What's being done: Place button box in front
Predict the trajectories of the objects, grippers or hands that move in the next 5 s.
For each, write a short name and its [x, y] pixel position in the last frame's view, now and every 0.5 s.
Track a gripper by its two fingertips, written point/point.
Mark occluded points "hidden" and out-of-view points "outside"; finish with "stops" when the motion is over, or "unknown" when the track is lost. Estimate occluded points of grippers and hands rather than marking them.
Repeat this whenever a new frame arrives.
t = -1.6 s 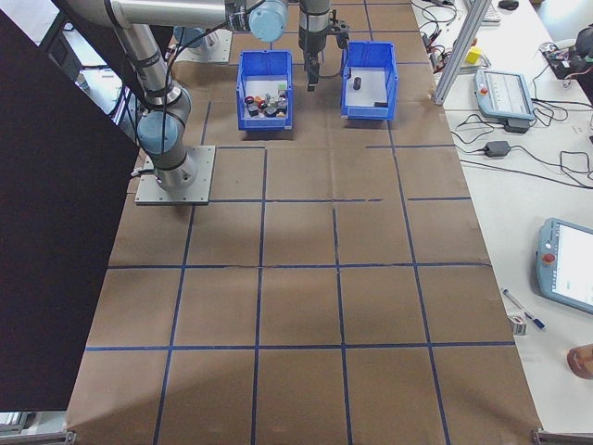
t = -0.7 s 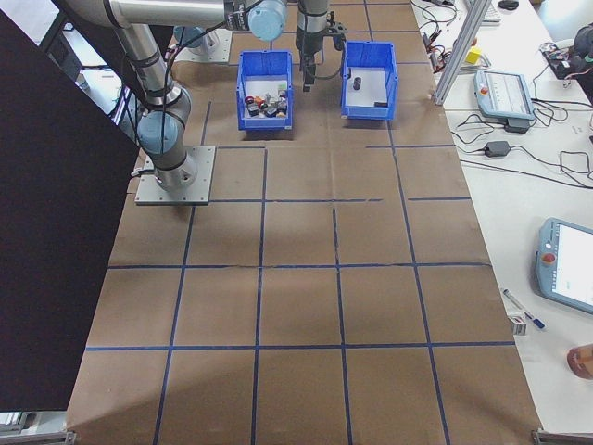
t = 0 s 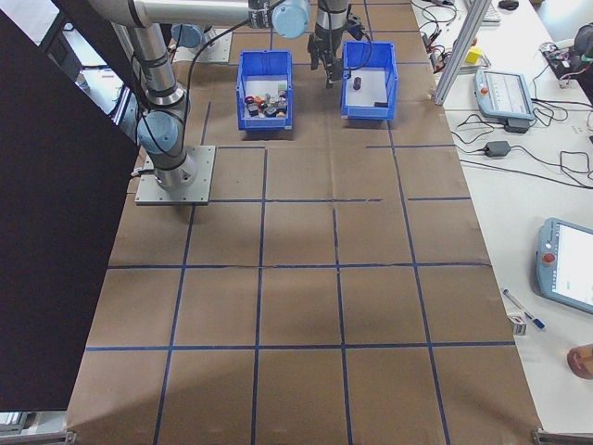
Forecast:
blue bin with colored buttons: [265, 90] [265, 90] [265, 90] [265, 90] [265, 90] [265, 90] [267, 88] [278, 79] [310, 73] [342, 67] [370, 63]
blue bin with dark cylinders: [369, 81] [369, 81] [369, 81] [369, 81] [369, 81] [369, 80] [377, 79] [401, 78] [386, 109] [372, 140] [357, 167]
right gripper: [330, 86]/[314, 70] [351, 65]/[329, 56] [370, 46]/[342, 44] [361, 55]/[335, 53] [353, 62]/[330, 60] [351, 62]/[338, 61] [355, 61]/[350, 61] [373, 63]/[369, 63] [359, 91]/[355, 91] [345, 120]/[340, 119] [331, 145]/[326, 144]
left gripper: outside outside [252, 36]/[276, 39] [237, 55]/[261, 57] [226, 71]/[249, 72] [233, 76]/[245, 76] [240, 78]/[244, 78] [249, 69]/[253, 69] [279, 61]/[284, 61] [310, 53]/[314, 53] [337, 48]/[341, 48]

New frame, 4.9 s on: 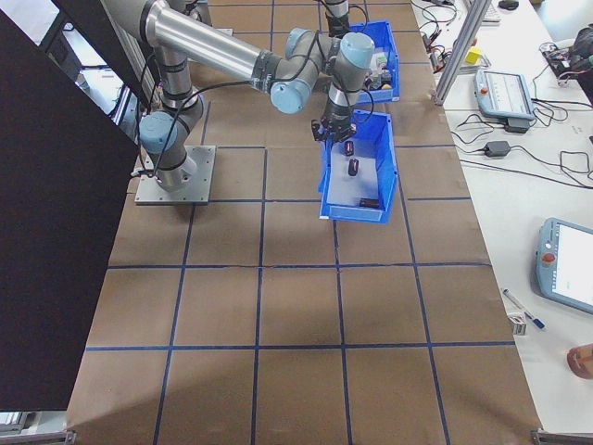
blue bin with colored buttons: [370, 62] [371, 74] [372, 85] [370, 86] [369, 88] stops
blue bin with dark cylinders: [359, 167] [347, 165] [336, 164] [326, 164] [315, 165] [304, 164] [293, 146] [283, 127] [279, 104] [276, 99] [275, 99]
right gripper: [333, 145]/[328, 144] [319, 145]/[315, 144] [306, 145]/[301, 145] [297, 144]/[292, 144] [288, 144]/[284, 144] [279, 143]/[275, 143] [269, 125]/[264, 125] [259, 108]/[254, 108] [254, 89]/[249, 89] [252, 83]/[247, 83] [258, 83]/[251, 82]
left gripper: [336, 46]/[341, 46] [340, 62]/[344, 62] [342, 76]/[347, 76] [333, 61]/[344, 63] [323, 46]/[340, 51] [314, 32]/[337, 39] outside outside outside outside outside

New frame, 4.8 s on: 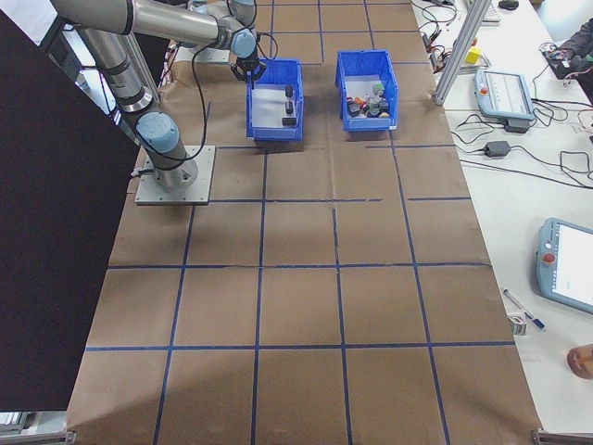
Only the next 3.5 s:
right gripper: [251, 83]/[246, 83] [268, 84]/[257, 81] [285, 86]/[268, 79] [302, 87]/[279, 78] [316, 91]/[305, 75] [314, 91]/[310, 75] [310, 90]/[310, 74] [308, 88]/[309, 73]

